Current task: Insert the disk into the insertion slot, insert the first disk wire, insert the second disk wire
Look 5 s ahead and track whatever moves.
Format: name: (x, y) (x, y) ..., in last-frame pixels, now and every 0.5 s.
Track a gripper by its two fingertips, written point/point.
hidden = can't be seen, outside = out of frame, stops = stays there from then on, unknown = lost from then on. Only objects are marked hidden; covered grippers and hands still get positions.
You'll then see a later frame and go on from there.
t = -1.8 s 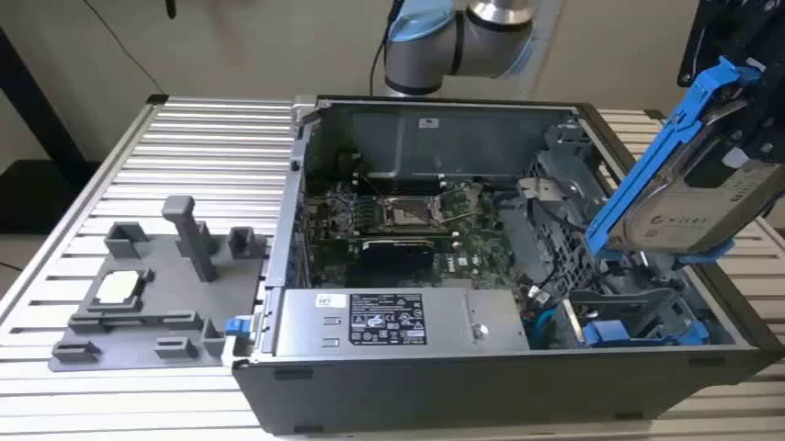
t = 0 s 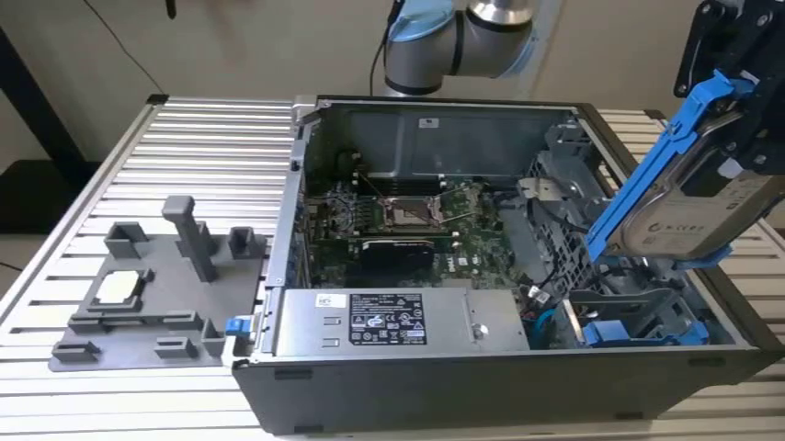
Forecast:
hard disk in blue caddy: (697, 183) (693, 191) (689, 200) (683, 209) (678, 218) (673, 225) (669, 232) (665, 238) (661, 244) (657, 249) (654, 253)
gripper: (676, 172)/(695, 194) (674, 181)/(693, 203) (672, 189)/(690, 211) (667, 198)/(686, 220) (664, 207)/(682, 229) (662, 213)/(680, 236) (657, 221)/(674, 244) (652, 229)/(669, 251) (650, 234)/(668, 257) (649, 240)/(666, 262) (647, 244)/(665, 266)

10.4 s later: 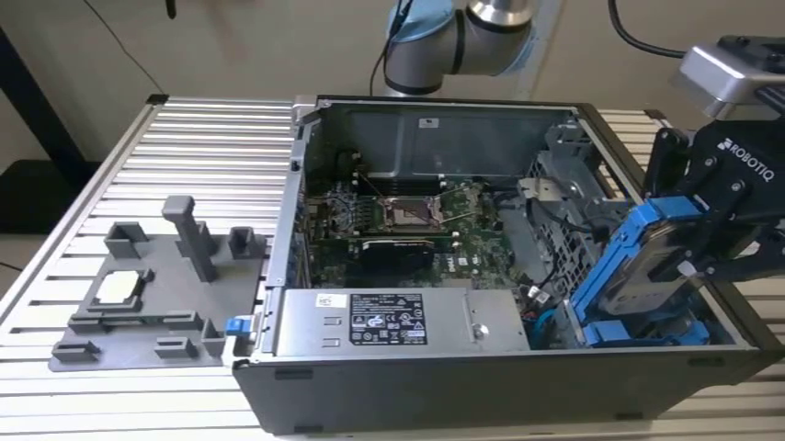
hard disk in blue caddy: (648, 263) (648, 263) (649, 262) (650, 261) (652, 258) (654, 254) (656, 251) (658, 251) (659, 251) (657, 255) (654, 258)
gripper: (643, 261)/(659, 284) (655, 246)/(673, 268) (659, 240)/(678, 263) (660, 240)/(678, 263) (660, 240)/(677, 262) (662, 235)/(680, 257) (665, 227)/(683, 249) (667, 228)/(685, 250) (670, 229)/(687, 251) (670, 233)/(687, 255) (666, 236)/(683, 258)

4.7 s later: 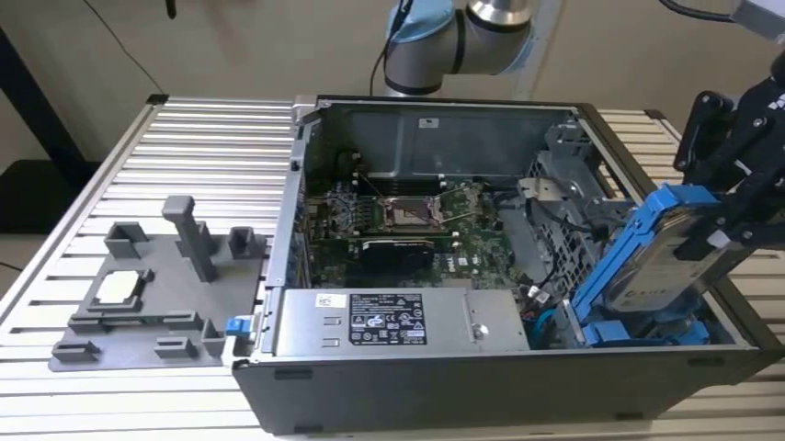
hard disk in blue caddy: (656, 256) (653, 260) (650, 264) (647, 269) (645, 272) (643, 276) (620, 309) (607, 330) stops
gripper: (670, 234)/(686, 256) (664, 237)/(680, 259) (660, 242)/(675, 263) (655, 248)/(670, 269) (651, 252)/(666, 274) (651, 253)/(665, 274) (648, 249)/(668, 279) (651, 249)/(671, 279) (666, 249)/(687, 278) (682, 248)/(704, 277) (691, 244)/(713, 273)

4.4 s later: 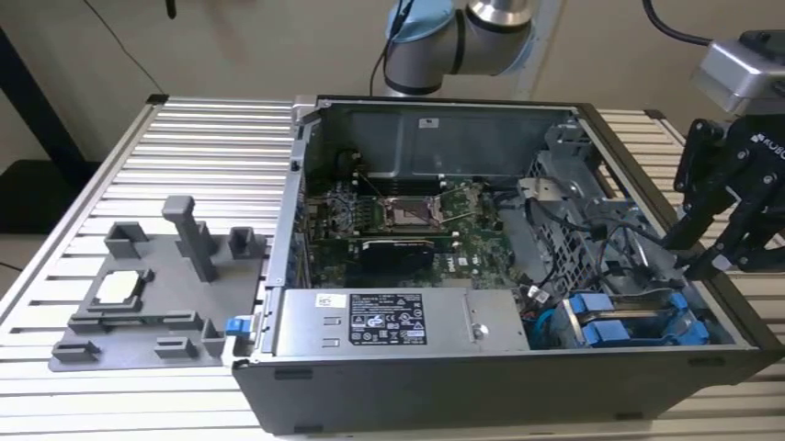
gripper: (679, 248)/(700, 277) (691, 244)/(713, 273) (689, 244)/(713, 273) (694, 245)/(718, 274) (697, 246)/(722, 275) (699, 246)/(724, 275) (696, 244)/(720, 272) (683, 239)/(705, 265) (681, 243)/(703, 268) stops

